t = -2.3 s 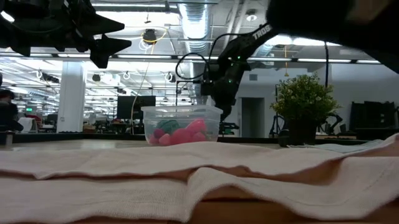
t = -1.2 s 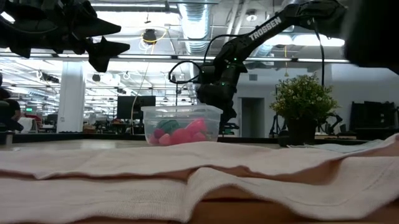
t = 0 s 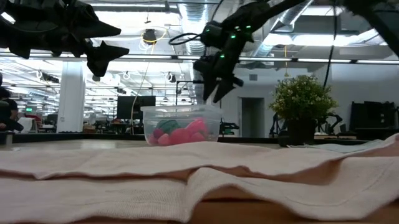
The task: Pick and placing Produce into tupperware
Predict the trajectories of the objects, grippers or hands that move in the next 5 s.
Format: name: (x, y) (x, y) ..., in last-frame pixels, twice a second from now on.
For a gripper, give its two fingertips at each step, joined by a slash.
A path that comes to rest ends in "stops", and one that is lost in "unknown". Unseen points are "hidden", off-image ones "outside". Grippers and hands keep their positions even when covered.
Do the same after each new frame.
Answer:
clear plastic container: (181, 125) (181, 125) (181, 125) (181, 125) (181, 125) (181, 125) (181, 125) (178, 125) (172, 126) (170, 126) (168, 126)
robot's right gripper: (204, 102)/(214, 104) (209, 108)/(219, 111) (216, 122)/(226, 124) (217, 125)/(226, 126) (218, 129)/(225, 131) (221, 132)/(230, 135) (220, 131)/(229, 135) (211, 141)/(221, 145) (207, 136)/(217, 140) (204, 135)/(214, 139) (203, 134)/(213, 139)

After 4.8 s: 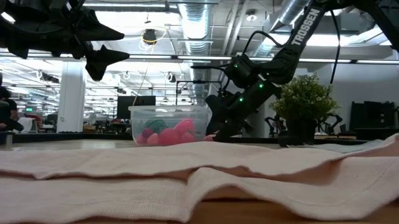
small red toy strawberry: (208, 139) (208, 139) (207, 139) (208, 134) (196, 93) (177, 100) (171, 115) (167, 124) stops
robot's left gripper: (130, 55)/(125, 38) (130, 55)/(124, 38) (129, 53)/(122, 35) (129, 52)/(122, 34) (130, 59)/(128, 43) (129, 65)/(131, 50) (129, 60)/(133, 47) (137, 71)/(144, 62) (142, 89)/(148, 81) (153, 104)/(160, 97) (158, 105)/(163, 99)
robot's right gripper: (204, 135)/(214, 140) (202, 137)/(213, 142) (207, 140)/(210, 141) (209, 136)/(209, 136) (200, 96)/(201, 96) (182, 97)/(182, 97) (177, 93)/(183, 99) (182, 85)/(190, 93) (217, 60)/(223, 70) (228, 59)/(233, 70) (250, 25)/(244, 38)

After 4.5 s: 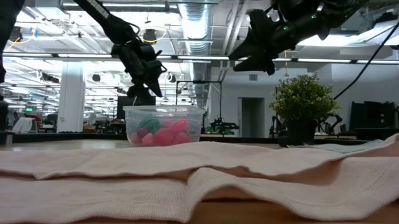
pinkish-red toy fruit: hidden hidden hidden hidden hidden hidden hidden hidden hidden (182, 113) (183, 102)
robot's left gripper: (153, 104)/(160, 97) (158, 105)/(163, 99) (164, 106)/(169, 100) (163, 120)/(168, 117) (167, 131)/(170, 127) (167, 138)/(170, 135) (167, 142)/(170, 139) (169, 142)/(170, 141) (182, 127)/(183, 126) (189, 109)/(190, 106) (184, 104)/(185, 101)
robot's right gripper: (228, 59)/(233, 70) (250, 25)/(244, 38) (275, 28)/(267, 42) (279, 42)/(269, 55) (281, 41)/(269, 55) (281, 43)/(270, 56) (281, 44)/(270, 58) (281, 44)/(270, 58) (279, 46)/(269, 59) (279, 48)/(269, 61) (283, 45)/(271, 58)

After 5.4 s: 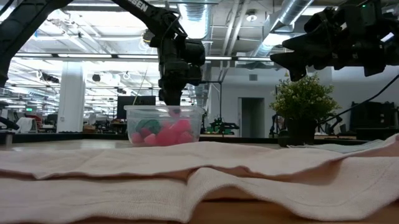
robot's left gripper: (175, 116)/(176, 113) (181, 114)/(183, 104) (233, 63)/(239, 56) (262, 26)/(269, 14) outside (153, 32)/(152, 18) (125, 48)/(121, 35) (108, 53)/(102, 40) (103, 72)/(103, 64) stops
robot's right gripper: (282, 45)/(270, 59) (281, 45)/(270, 59) (272, 48)/(266, 60) (291, 13)/(277, 28) (328, 1)/(312, 19) (324, 23)/(312, 38) (329, 30)/(315, 44) (336, 23)/(321, 37) (332, 35)/(320, 47) (334, 62)/(321, 68) (334, 62)/(321, 69)

